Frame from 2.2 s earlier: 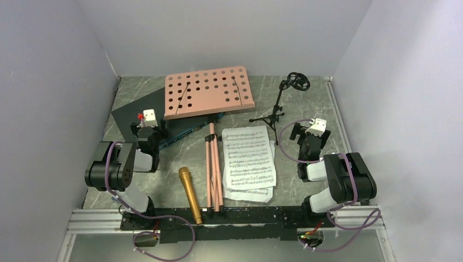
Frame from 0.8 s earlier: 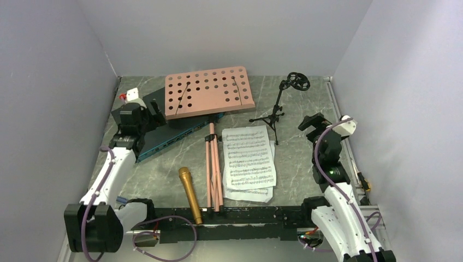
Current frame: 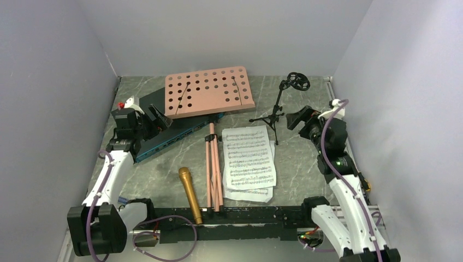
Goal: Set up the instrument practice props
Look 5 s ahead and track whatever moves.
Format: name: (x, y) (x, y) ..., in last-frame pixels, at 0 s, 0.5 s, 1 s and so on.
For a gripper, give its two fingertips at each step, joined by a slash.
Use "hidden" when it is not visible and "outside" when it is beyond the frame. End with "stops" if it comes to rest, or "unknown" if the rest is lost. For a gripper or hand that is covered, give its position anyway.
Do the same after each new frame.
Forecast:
robot's left gripper: (156, 129)/(171, 120) (178, 139)/(192, 132) (179, 137)/(193, 130) (164, 132)/(175, 121) (159, 119)/(166, 107) (166, 109)/(169, 101) (176, 105)/(177, 100) (176, 98)/(176, 98) (177, 97)/(177, 97) (177, 94)/(177, 94) (172, 95)/(172, 95)
robot's right gripper: (288, 114)/(305, 121) (245, 132)/(261, 132) (216, 143)/(232, 140) (207, 152)/(222, 149) (203, 154)/(216, 152) stops

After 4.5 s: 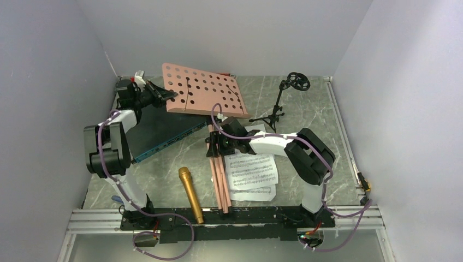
pink music stand: (205, 106) (201, 106) (199, 107) (199, 107) (199, 102) (193, 78) (188, 59) (183, 47) (177, 39) (176, 37) (175, 35)
sheet music page: (250, 157) (250, 157) (250, 157) (250, 157) (249, 157) (248, 153) (246, 151) (242, 149) (238, 147) (236, 146) (233, 144)
sheet music page: (250, 170) (250, 170) (250, 170) (250, 170) (250, 169) (248, 164) (246, 158) (242, 153) (237, 148) (234, 146) (231, 144)
robot's left gripper: (176, 94)/(176, 94) (172, 95)/(172, 95) (171, 96)/(171, 96) (171, 96)/(171, 96) (172, 93)/(172, 93) (165, 74)/(165, 74) (157, 57)/(157, 57) (151, 48)/(151, 48) (147, 44)/(147, 44) (144, 40)/(144, 40) (140, 33)/(140, 33)
robot's right gripper: (208, 155)/(218, 153) (205, 156)/(216, 154) (200, 155)/(213, 153) (201, 153)/(209, 153) (203, 152)/(210, 152) (200, 140)/(207, 138) (193, 123)/(201, 120) (188, 111)/(196, 108) (185, 102)/(193, 97) (182, 92)/(190, 87) (180, 79)/(189, 73)

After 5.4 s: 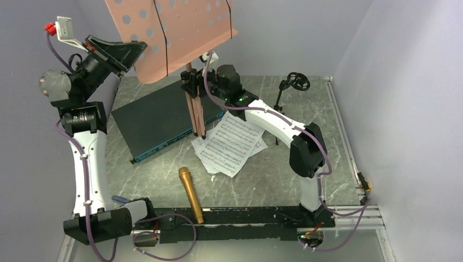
pink music stand: (174, 34) (177, 42) (181, 49) (188, 59) (190, 67) (188, 69) (188, 70) (184, 72) stops
robot's left gripper: (146, 43)/(146, 43) (151, 61)/(151, 61) (155, 74)/(155, 74) (159, 89)/(159, 89) (165, 102)/(168, 107) (164, 103)/(172, 118) (155, 109)/(170, 123) (150, 122)/(169, 132) (162, 132)/(177, 148) (158, 133)/(175, 142) (160, 129)/(175, 134)
robot's right gripper: (182, 85)/(191, 79) (185, 95)/(194, 90) (189, 103)/(197, 97) (195, 112)/(202, 104) (194, 114)/(202, 106) stops

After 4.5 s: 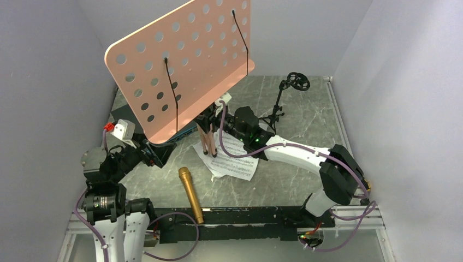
pink music stand: (184, 73) (186, 75) (189, 77) (192, 78) (194, 76) (196, 73) (194, 70) (197, 72) (204, 76) stops
robot's left gripper: (158, 133)/(175, 142) (160, 129)/(175, 134) (167, 116)/(179, 124) (187, 102)/(194, 113) (206, 98)/(212, 109) (214, 98)/(216, 102) (214, 99)/(216, 101) (215, 100)/(217, 102) (219, 102)/(220, 105) stops
robot's right gripper: (194, 116)/(202, 108) (195, 118)/(203, 109) (198, 120)/(206, 111) (199, 121)/(207, 112) (199, 121)/(207, 112) (199, 120)/(207, 112) (199, 121)/(207, 113) (200, 122)/(208, 114) (204, 131)/(220, 116) (211, 136)/(220, 129) (214, 135)/(215, 133)

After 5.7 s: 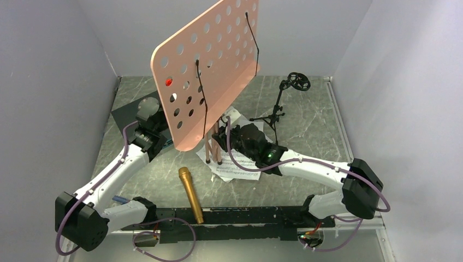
pink music stand: (206, 74) (206, 71) (205, 70) (201, 71) (201, 72) (198, 74) (194, 77) (191, 79) (189, 80) (187, 82) (185, 84)
robot's left gripper: (218, 99)/(219, 102) (213, 94)/(216, 97) (208, 91)/(211, 93) (206, 91)/(209, 94) (204, 89)/(206, 92) (200, 89)/(203, 91) (197, 94)/(200, 96) (193, 96)/(196, 98) stops
robot's right gripper: (213, 134)/(216, 132) (210, 129)/(212, 128) (207, 128)/(209, 126) (208, 128)/(210, 126) (210, 129)/(212, 127) (208, 132)/(210, 130) (206, 137)/(208, 135) (212, 135)/(226, 126) (235, 134)/(251, 130) (243, 129)/(261, 128) (252, 120)/(271, 120)

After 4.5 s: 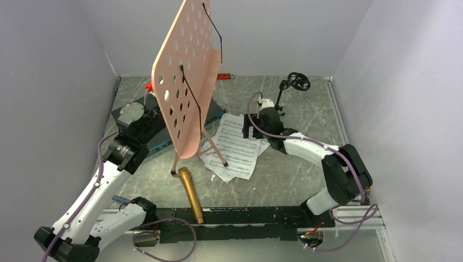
pink music stand: (187, 82) (185, 84) (185, 85) (184, 86) (184, 87) (184, 86) (184, 86) (183, 87) (181, 90) stops
sheet music page: (237, 147) (237, 147) (237, 147) (237, 147) (237, 147) (237, 147) (238, 147) (248, 142) (270, 141) stops
sheet music page: (234, 148) (234, 148) (234, 148) (234, 148) (234, 148) (234, 148) (234, 149) (242, 143) (264, 143) stops
black microphone stand: (284, 100) (285, 99) (291, 95) (294, 92) stops
robot's right gripper: (243, 130)/(261, 128) (252, 120)/(270, 120) (259, 116)/(278, 117) (257, 118)/(274, 119) (250, 128)/(265, 130) (249, 129)/(259, 132) (255, 134)/(255, 134) (266, 127)/(266, 127) (288, 127)/(288, 128) (286, 128)/(305, 133) (250, 137)/(267, 131)

